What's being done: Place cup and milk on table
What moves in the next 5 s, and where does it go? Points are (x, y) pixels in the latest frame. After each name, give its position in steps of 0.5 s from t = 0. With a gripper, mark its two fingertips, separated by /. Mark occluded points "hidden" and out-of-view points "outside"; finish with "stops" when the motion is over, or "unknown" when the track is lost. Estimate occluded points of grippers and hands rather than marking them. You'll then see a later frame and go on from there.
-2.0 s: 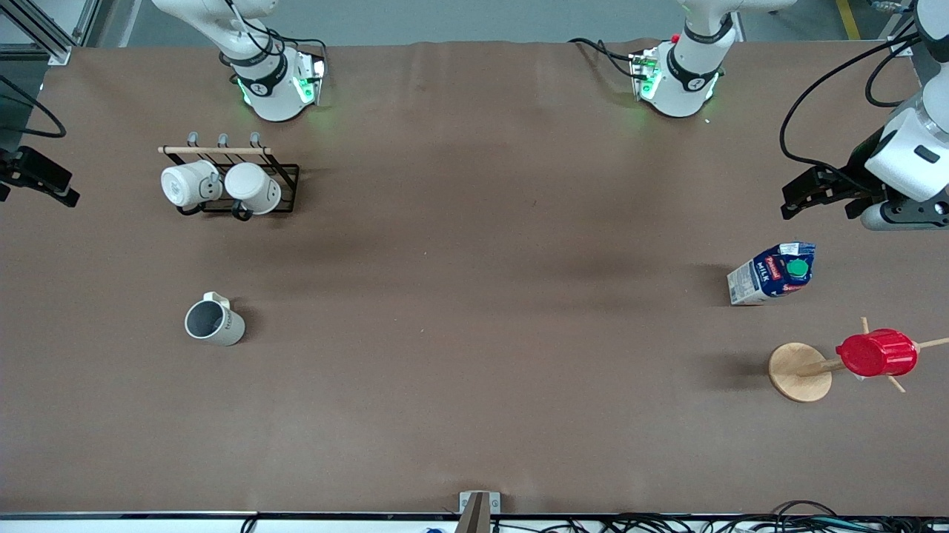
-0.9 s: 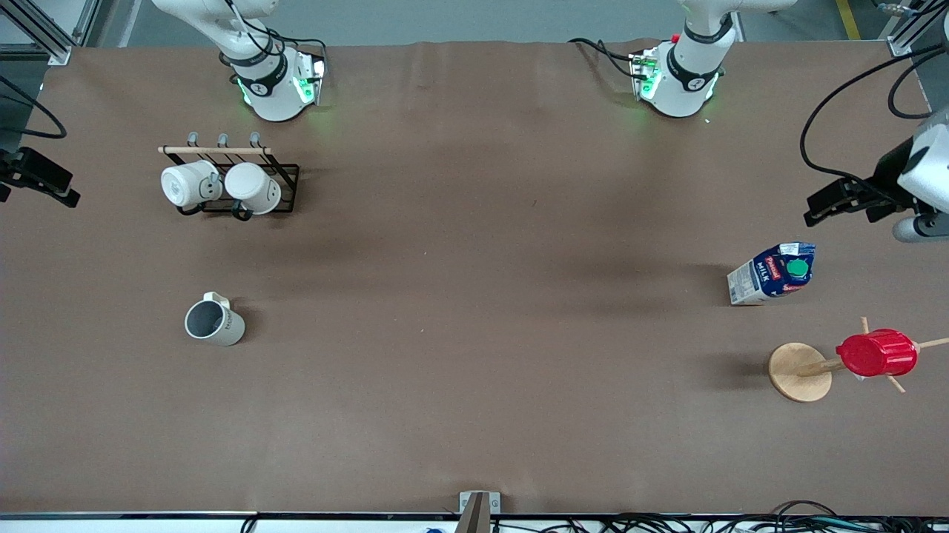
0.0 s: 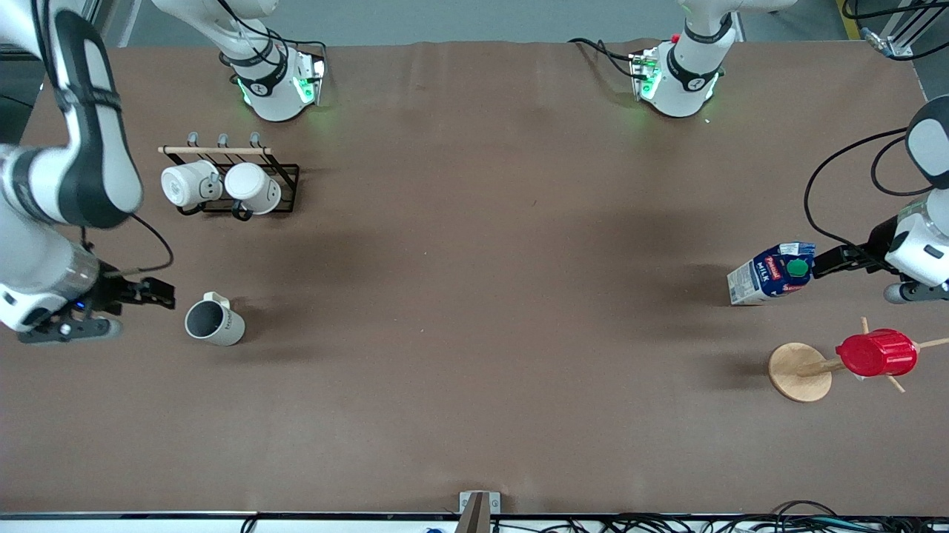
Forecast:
grey mug: (215, 320) (215, 320) (220, 319) (270, 312) (321, 304) (370, 297) (410, 289) (450, 281) (485, 274) stops
blue and white milk carton: (770, 275) (770, 275) (770, 275) (770, 275) (770, 275) (768, 276) (757, 277) (746, 279) (727, 279) (656, 277) (584, 274)
robot's left gripper: (817, 274)/(866, 269) (793, 278)/(838, 273) (781, 282)/(825, 277) (773, 280)/(815, 275) (774, 279)/(811, 275) (780, 274)/(801, 272) (789, 274)/(805, 273) (776, 287)/(792, 288) (748, 277)/(765, 279) (638, 273)/(655, 274) (565, 269)/(581, 268)
robot's right gripper: (122, 310)/(171, 305) (158, 334)/(201, 325) (173, 333)/(212, 323) (194, 329)/(202, 327) (207, 315)/(209, 315) (355, 301)/(357, 301) (449, 276)/(451, 276) (469, 266)/(471, 266) (463, 276)/(475, 275) (406, 286)/(450, 289) (248, 289)/(302, 305)

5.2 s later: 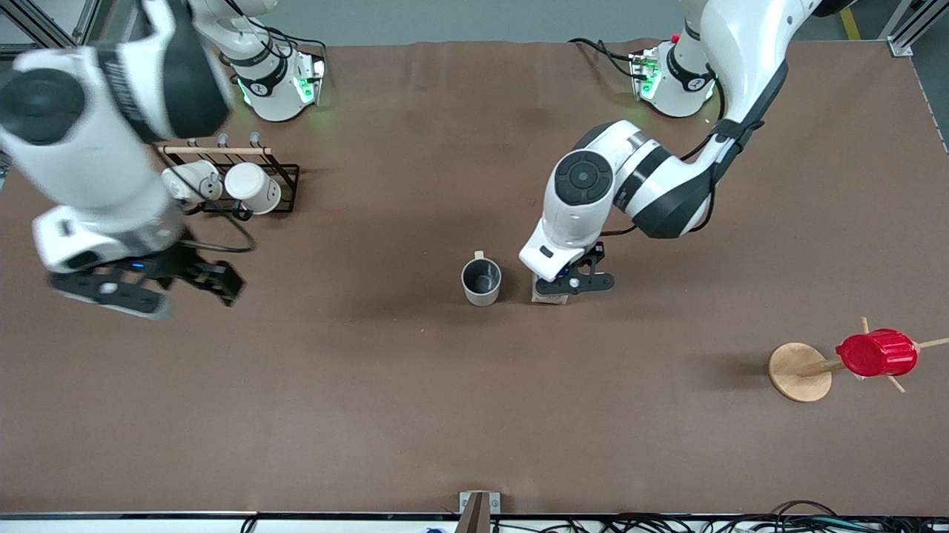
blue and white milk carton: (553, 272) (540, 270) stops
robot's left gripper: (553, 270)/(568, 268) (532, 269)/(547, 267) (529, 267)/(544, 266) (532, 271)/(546, 270) (524, 273)/(553, 270) (530, 274)/(578, 266) (625, 277)/(677, 268) (736, 253)/(789, 246) (790, 210)/(846, 208) (791, 201)/(850, 200) (806, 204)/(870, 203)
robot's right gripper: (172, 285)/(229, 300) (40, 227)/(98, 243) (20, 217)/(76, 231) (41, 216)/(96, 226) (35, 216)/(93, 225) stops

